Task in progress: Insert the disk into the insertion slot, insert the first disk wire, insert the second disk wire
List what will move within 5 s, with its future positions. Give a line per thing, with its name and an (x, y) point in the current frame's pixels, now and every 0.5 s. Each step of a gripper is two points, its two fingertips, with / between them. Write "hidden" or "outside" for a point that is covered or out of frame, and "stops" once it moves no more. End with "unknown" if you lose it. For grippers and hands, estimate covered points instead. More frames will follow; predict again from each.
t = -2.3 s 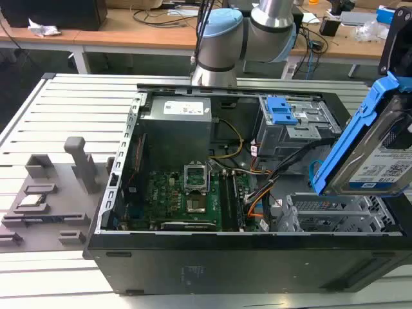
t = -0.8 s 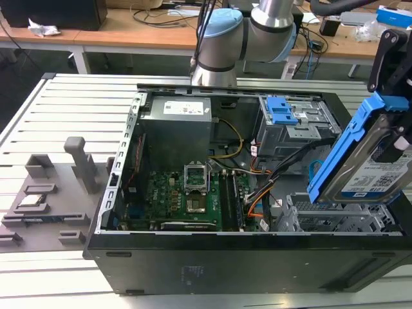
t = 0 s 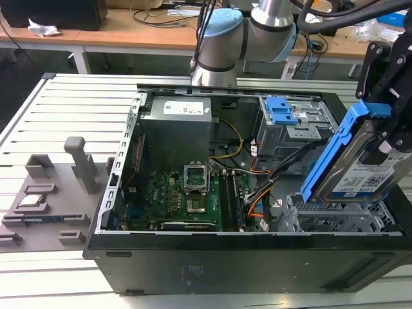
hard disk in blue caddy: (356, 155) (352, 158) (349, 160) (346, 164) (344, 167) (342, 168) (341, 170) (339, 175) (336, 180) (333, 185) (329, 194)
black two-finger gripper: (369, 163)/(364, 150) (364, 166)/(360, 153) (359, 169)/(356, 156) (356, 172)/(352, 160) (353, 175)/(349, 163) (351, 177)/(348, 165) (350, 179)/(346, 167) (346, 184)/(343, 172) (343, 188)/(339, 176) (340, 192)/(336, 180) (339, 190)/(336, 178)

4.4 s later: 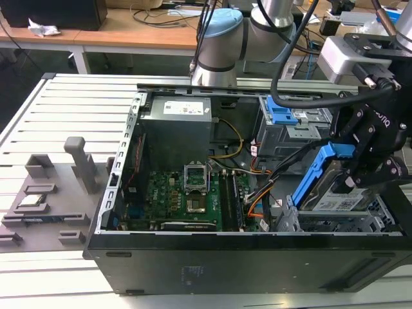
hard disk in blue caddy: (334, 183) (330, 192) (326, 200) (323, 209) (319, 217) stops
black two-finger gripper: (340, 192)/(337, 180) (339, 191)/(336, 178) (339, 189)/(335, 176) (338, 188)/(334, 173) (337, 187)/(333, 171) (339, 179)/(335, 166) (341, 172)/(337, 161) (342, 167)/(339, 158) (342, 172)/(338, 158) (341, 175)/(336, 161) (339, 179)/(333, 165)

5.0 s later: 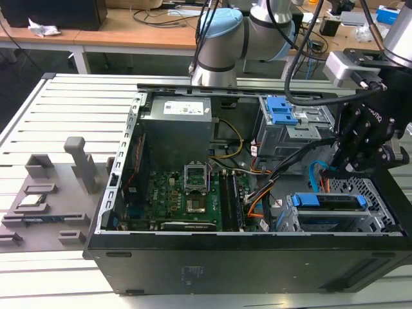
red-orange power wire with black connector: (328, 180) (328, 180) (328, 180) (329, 181) (330, 184) (331, 186) stops
black two-finger gripper: (339, 179)/(333, 165) (338, 177)/(335, 167) (338, 176)/(335, 169) (338, 179)/(337, 174) (341, 189)/(339, 183) (342, 195)/(340, 189) (342, 197)/(340, 191) (344, 198)/(342, 192) (344, 199)/(342, 193) stops

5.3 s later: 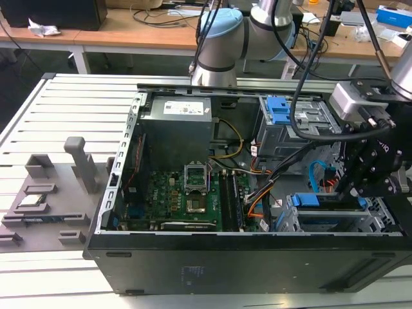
black two-finger gripper: (342, 202)/(341, 196) (346, 193)/(343, 187) (349, 180)/(347, 175) (352, 175)/(349, 169) (354, 175)/(349, 166) (355, 177)/(349, 164) (347, 176)/(341, 162) (331, 176)/(326, 163) (328, 175)/(324, 167) (326, 174)/(324, 169) (327, 175)/(325, 170)

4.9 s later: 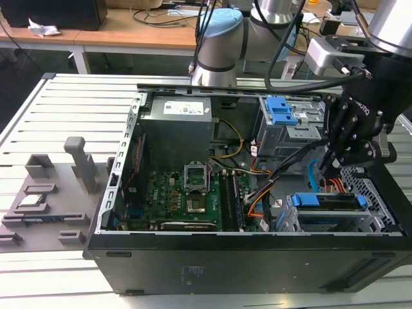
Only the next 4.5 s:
black two-finger gripper: (326, 174)/(324, 169) (328, 180)/(326, 175) (328, 184)/(326, 179) (327, 189)/(325, 183) (328, 192)/(326, 187) (330, 195)/(328, 190) (331, 197)/(329, 192) (330, 200)/(329, 195) (333, 195)/(331, 190) (340, 179)/(337, 173)

